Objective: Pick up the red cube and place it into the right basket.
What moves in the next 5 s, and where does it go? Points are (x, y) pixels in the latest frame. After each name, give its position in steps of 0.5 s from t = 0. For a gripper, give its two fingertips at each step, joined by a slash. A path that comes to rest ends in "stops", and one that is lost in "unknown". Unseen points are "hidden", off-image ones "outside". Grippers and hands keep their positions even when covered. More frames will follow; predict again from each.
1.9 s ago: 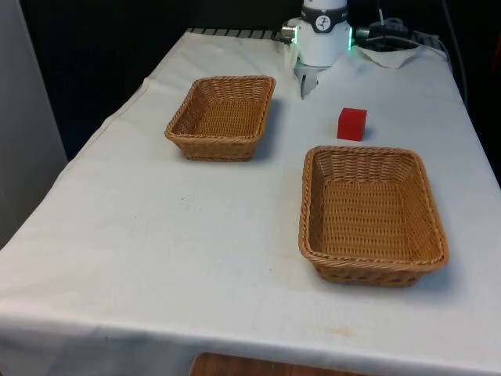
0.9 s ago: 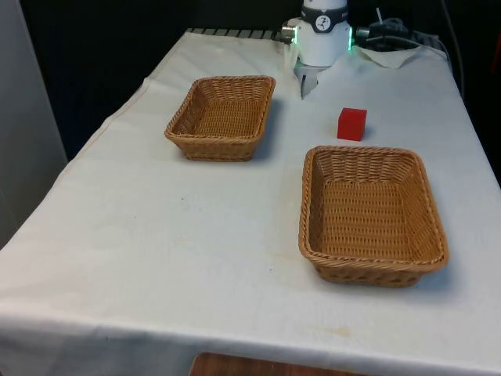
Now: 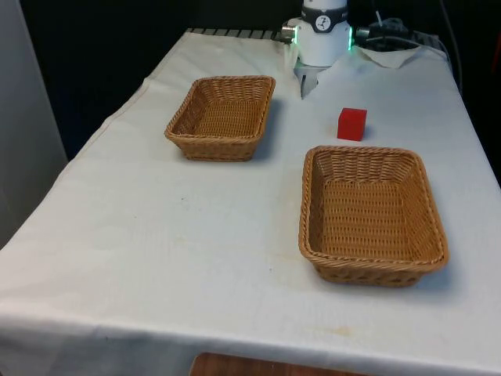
red cube: (352, 125) (352, 125) (352, 125) (352, 125) (352, 125) (352, 125) (352, 125) (352, 125) (351, 125) (352, 121) (351, 107)
black two-finger gripper: outside (305, 16)/(358, 20) (326, 27)/(377, 32) (341, 42)/(391, 47) (347, 65)/(396, 70) (339, 93)/(387, 98) (330, 109)/(376, 115) (329, 116)/(373, 124) (333, 124)/(368, 130) (337, 125)/(365, 129) (336, 111)/(365, 116)

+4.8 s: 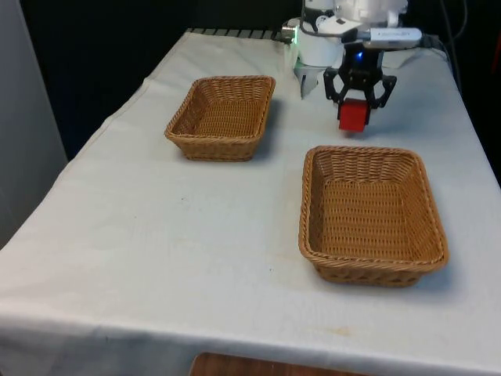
red cube: (353, 115) (349, 95) (329, 89) (308, 83) (288, 78) (257, 85) (234, 94) (227, 107) (223, 114) (222, 121) (222, 121)
black two-finger gripper: (338, 119)/(366, 124) (333, 99)/(363, 104) (313, 95)/(343, 98) (293, 90)/(323, 92) (272, 85)/(303, 86) (243, 91)/(272, 94) (219, 99)/(249, 102) (212, 112)/(241, 116) (207, 116)/(238, 120) (196, 108)/(242, 114) (196, 97)/(244, 101)

